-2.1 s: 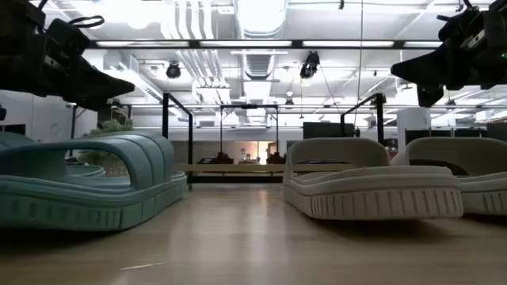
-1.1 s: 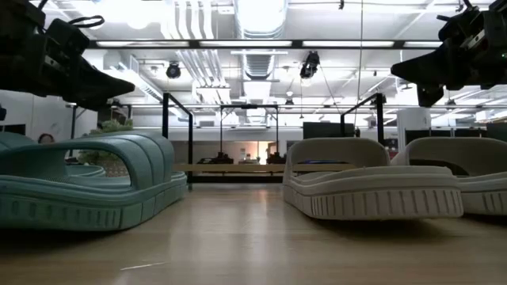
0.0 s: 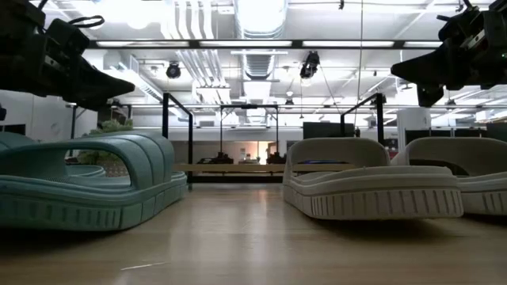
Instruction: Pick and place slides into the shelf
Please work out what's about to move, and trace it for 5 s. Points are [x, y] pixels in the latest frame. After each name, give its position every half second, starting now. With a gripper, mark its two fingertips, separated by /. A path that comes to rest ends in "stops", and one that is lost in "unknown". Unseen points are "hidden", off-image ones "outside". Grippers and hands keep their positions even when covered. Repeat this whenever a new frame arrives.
robot's left gripper: [130, 94]/[130, 94] [130, 94]/[130, 94] [135, 82]/[135, 82] outside outside outside outside outside outside stops
robot's right gripper: [391, 70]/[391, 71] [392, 70]/[391, 70] [393, 41]/[393, 41] [406, 1]/[406, 1] outside outside outside outside outside outside/[443, 2] [461, 79]/[439, 84]

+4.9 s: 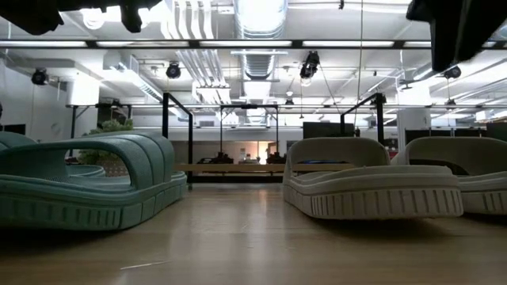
beige slide sandal: [471, 177] [471, 177] [471, 177] [471, 176] [471, 170] [469, 161] [457, 130] [420, 97] [373, 69] [338, 64] [317, 59]
robot's right gripper: [459, 64]/[438, 73] [437, 127]/[421, 117] [442, 140]/[425, 127] [448, 167]/[433, 151] [441, 167]/[432, 154] [437, 160]/[436, 160] [430, 142]/[430, 141] [389, 83]/[389, 83] [343, 70]/[343, 70] [325, 75]/[325, 75] [309, 66]/[309, 66]

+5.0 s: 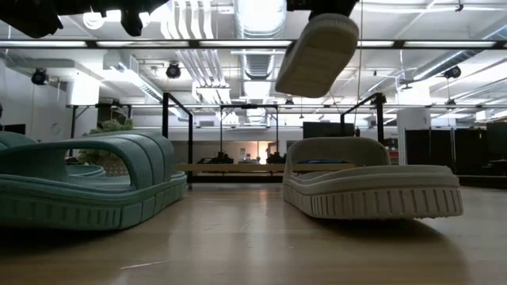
beige slide sandal: [317, 56] [319, 97] [325, 118] [328, 133] [332, 147] [339, 150] stops
robot's right gripper: [309, 66]/[309, 66] [312, 96]/[312, 96] [317, 114]/[317, 114] [321, 130]/[321, 130] [320, 134]/[320, 134] [329, 145]/[329, 145] [327, 146]/[327, 144] [330, 149]/[329, 142] [331, 145]/[330, 136] [334, 137]/[334, 128] [333, 129]/[332, 121]

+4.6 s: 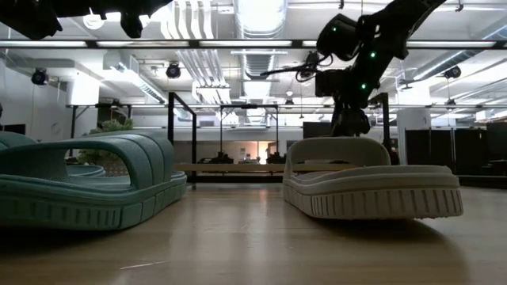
robot's right gripper: [333, 134]/[333, 126] [334, 129]/[334, 120] [337, 105]/[337, 98] [328, 64]/[333, 74] outside/[336, 17] outside outside [316, 6]/[316, 27] [306, 24]/[301, 39] [335, 125]/[321, 116] [330, 150]/[320, 135]

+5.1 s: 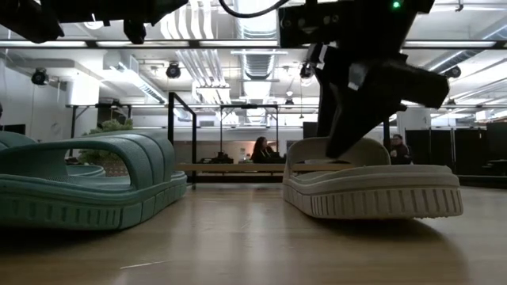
beige slide sandal: [368, 181] [363, 149] [358, 116] [353, 84] [331, 82] [309, 80] [297, 87] [298, 107] [296, 124] [296, 135] [299, 142]
robot's right gripper: [328, 151]/[319, 134] [336, 164]/[329, 146] [335, 153]/[335, 151] [322, 100]/[322, 100] [313, 62]/[313, 62] [300, 63]/[300, 63] [300, 86]/[300, 86] [296, 102]/[296, 102] [296, 121]/[296, 121] [290, 128]/[290, 128] [295, 137]/[295, 137]

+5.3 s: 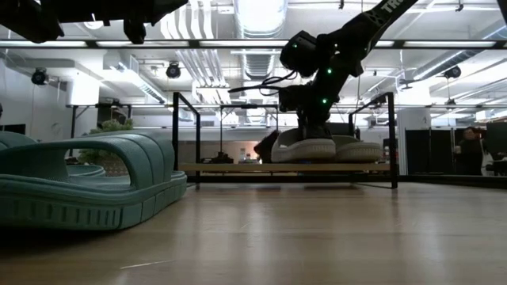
robot's right gripper: [298, 141]/[298, 141] [297, 141]/[297, 139] [298, 144]/[297, 134] [304, 143]/[303, 131] [303, 122]/[303, 114] [287, 47]/[291, 58] outside outside outside outside outside

